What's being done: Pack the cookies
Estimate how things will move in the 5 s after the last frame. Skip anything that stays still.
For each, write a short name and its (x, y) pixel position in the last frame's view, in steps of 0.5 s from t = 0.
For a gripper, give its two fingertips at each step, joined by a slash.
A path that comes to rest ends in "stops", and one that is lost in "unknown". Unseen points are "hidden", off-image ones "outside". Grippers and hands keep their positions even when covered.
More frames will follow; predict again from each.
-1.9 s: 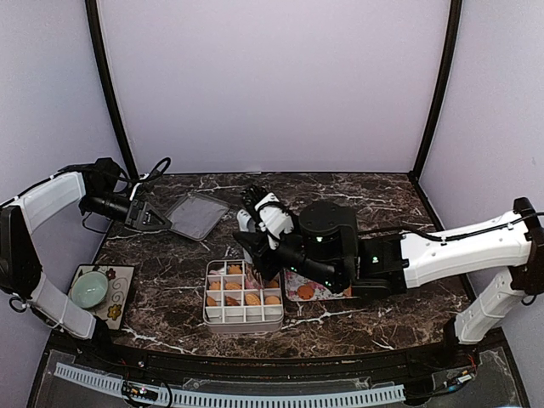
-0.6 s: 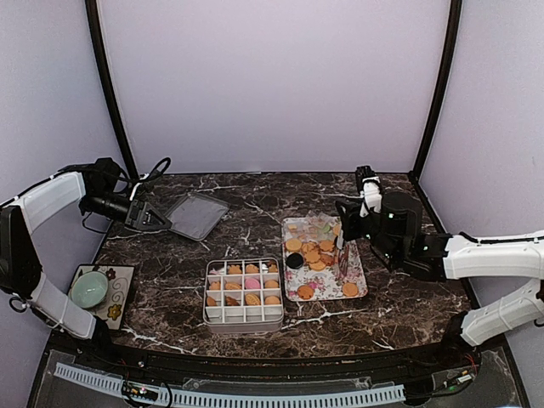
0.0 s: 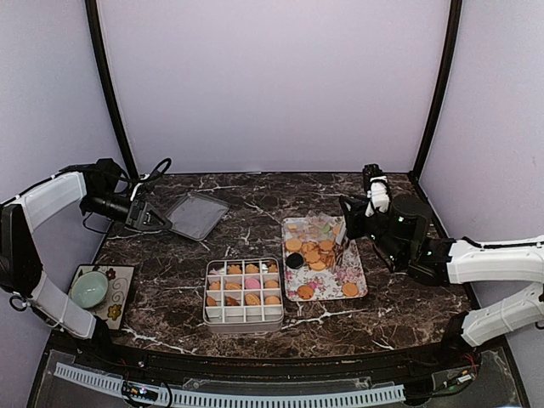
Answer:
white-handled metal tongs: (342, 238) (341, 227) (343, 231) (344, 231) (349, 233) (352, 234) (350, 232) (349, 233) (352, 230) (350, 235) (349, 235)
brown round cookie: (328, 259) (328, 259) (329, 259) (330, 259) (335, 259) (342, 260) stops
robot's right gripper: (342, 197)/(349, 196) (343, 187)/(352, 186) (343, 195)/(351, 193) (343, 195)/(356, 194) (350, 202)/(360, 201) (353, 202)/(363, 201) (348, 201)/(359, 199) (347, 203)/(359, 200) (347, 200)/(360, 196) (343, 202)/(355, 199) (345, 203)/(357, 200)

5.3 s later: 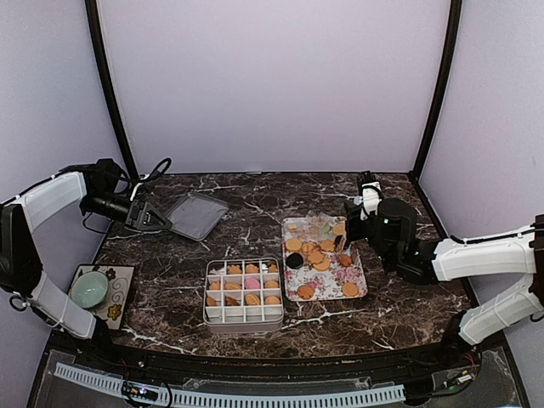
white-handled metal tongs: (349, 235) (332, 215) (238, 266) (211, 282) (209, 280) (211, 276) (228, 259) (297, 211) (316, 232) (300, 232) (295, 232)
brown round cookie: (344, 260) (324, 247) (247, 297) (222, 312) (218, 315) (216, 318) stops
robot's right gripper: (346, 203)/(357, 200) (331, 185)/(341, 181) (207, 246)/(217, 236) (188, 261)/(197, 250) (187, 261)/(195, 250) (186, 261)/(197, 247) (205, 237)/(215, 226) (296, 187)/(309, 181) (311, 192)/(324, 187) (316, 196)/(323, 193) (293, 199)/(299, 196)

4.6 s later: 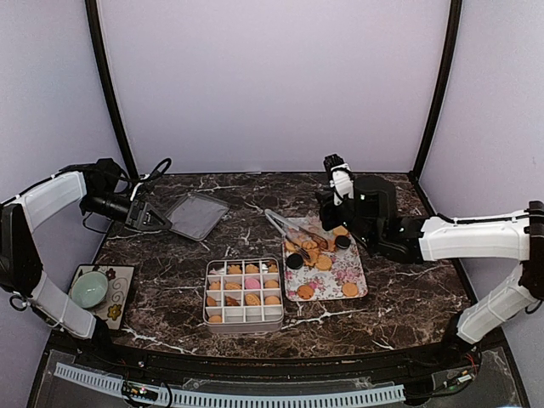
white-handled metal tongs: (295, 232) (295, 232) (294, 232) (294, 232) (293, 232) (293, 211) (252, 161) (207, 160) (203, 150) (206, 163) (197, 151)
robot's left gripper: (167, 226)/(170, 226) (167, 226)/(170, 226) (166, 227)/(170, 227) (165, 226)/(170, 226) (164, 225)/(169, 225) (165, 222)/(169, 223) (192, 204)/(184, 202) (188, 193)/(172, 192) (188, 196)/(174, 195) (190, 184)/(178, 186) (191, 201)/(182, 201)
robot's right gripper: (316, 193)/(324, 190) (289, 214)/(294, 211) (290, 225)/(295, 222) (291, 227)/(296, 224) (295, 231)/(299, 228) (298, 210)/(298, 209) (258, 159)/(259, 159) (210, 160)/(211, 160) (204, 150)/(204, 150) (209, 166)/(209, 166) (198, 149)/(199, 149)

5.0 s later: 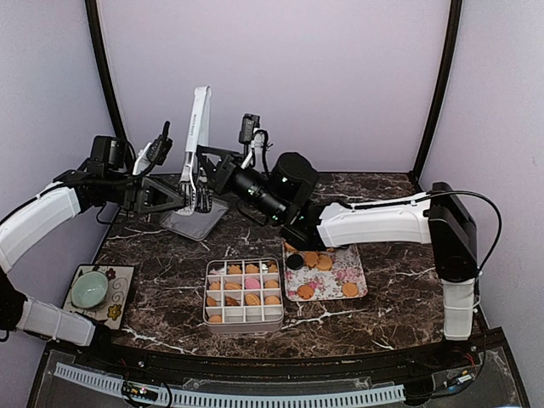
white-handled metal tongs: (196, 150) (195, 157) (198, 169) (201, 177) (205, 186) (207, 192) (211, 199) (216, 204) (266, 191) (299, 201) (329, 214)
robot's left gripper: (191, 202)/(182, 202) (186, 205)/(185, 205) (190, 218)/(189, 218) (189, 226)/(188, 226) (189, 234)/(189, 234) (189, 239)/(188, 240) (188, 245)/(188, 246) (191, 240)/(187, 247) (179, 226)/(182, 237) (163, 212)/(171, 221) (154, 210)/(169, 220)
robot's right gripper: (197, 151)/(198, 150) (187, 159)/(202, 157) (217, 146)/(229, 143) (210, 171)/(219, 169) (202, 170)/(208, 169) (205, 176)/(209, 175) (205, 189)/(208, 189) (210, 196)/(213, 195) (257, 181)/(263, 177) (314, 214)/(322, 210) (322, 213)/(332, 209)

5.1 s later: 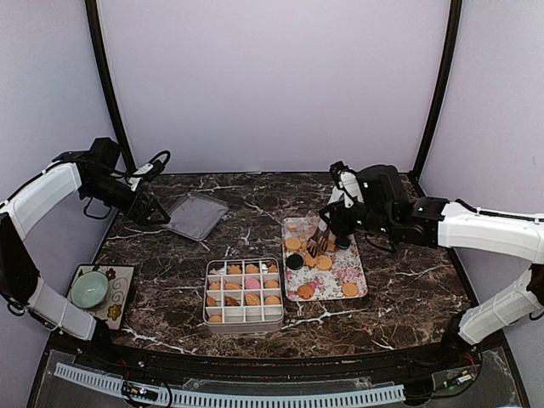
white-handled metal tongs: (332, 216) (330, 221) (328, 225) (312, 226) (274, 224) (245, 262) (239, 270) (240, 263) (252, 255) (295, 240) (337, 226)
golden patterned cookie: (311, 258) (311, 258) (310, 259) (294, 261) (252, 267) (237, 304) (235, 316) stops
robot's right gripper: (321, 213)/(333, 209) (321, 215)/(332, 211) (321, 221)/(330, 218) (323, 216)/(331, 214) (284, 200)/(292, 196) (229, 274)/(236, 266) (229, 273)/(235, 266) (228, 269)/(237, 259) (236, 253)/(246, 244) (318, 205)/(331, 200) (329, 222)/(343, 216)

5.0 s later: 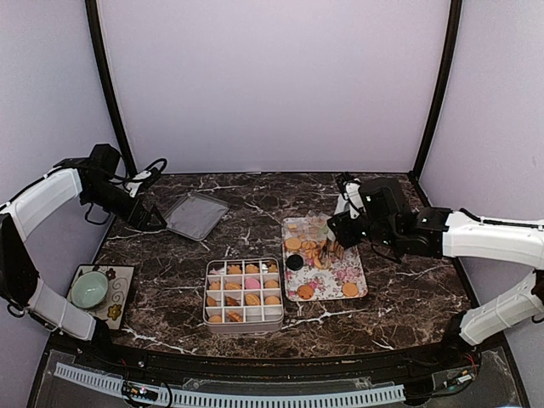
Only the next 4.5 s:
white-handled metal tongs: (337, 226) (336, 226) (336, 227) (317, 228) (254, 260) (252, 274) (253, 274) (254, 273) (252, 274) (250, 275)
golden round cookie: (322, 262) (323, 260) (324, 257) (306, 261) (252, 298) (252, 307) (253, 309) stops
robot's right gripper: (329, 222)/(343, 216) (326, 224)/(340, 219) (325, 227)/(333, 224) (314, 215)/(322, 211) (242, 261)/(249, 254) (242, 272)/(249, 265) (242, 275)/(251, 265) (243, 273)/(254, 262) (245, 270)/(252, 262) (241, 272)/(248, 264)

